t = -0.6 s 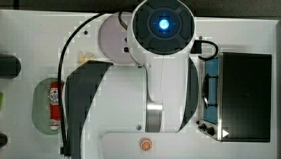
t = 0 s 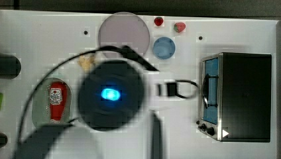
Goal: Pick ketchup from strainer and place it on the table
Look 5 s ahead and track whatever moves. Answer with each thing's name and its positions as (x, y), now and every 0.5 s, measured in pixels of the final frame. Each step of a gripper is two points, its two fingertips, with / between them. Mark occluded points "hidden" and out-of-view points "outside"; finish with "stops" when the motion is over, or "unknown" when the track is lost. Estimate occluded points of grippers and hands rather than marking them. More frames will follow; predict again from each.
red ketchup bottle: (58, 104) (58, 104) (58, 104) (58, 104) (58, 104) (57, 103) (56, 98) (55, 91) (61, 81) hidden (154, 98)
gripper: (143, 103)/(119, 83) (82, 93)/(56, 85) (48, 103)/(23, 101) (53, 100)/(29, 99) (64, 106)/(44, 105) (65, 104)/(48, 103) (61, 104)/(48, 104) (59, 103)/(44, 101) (70, 84)/(53, 79) (136, 72)/(122, 63) (164, 91)/(153, 82)

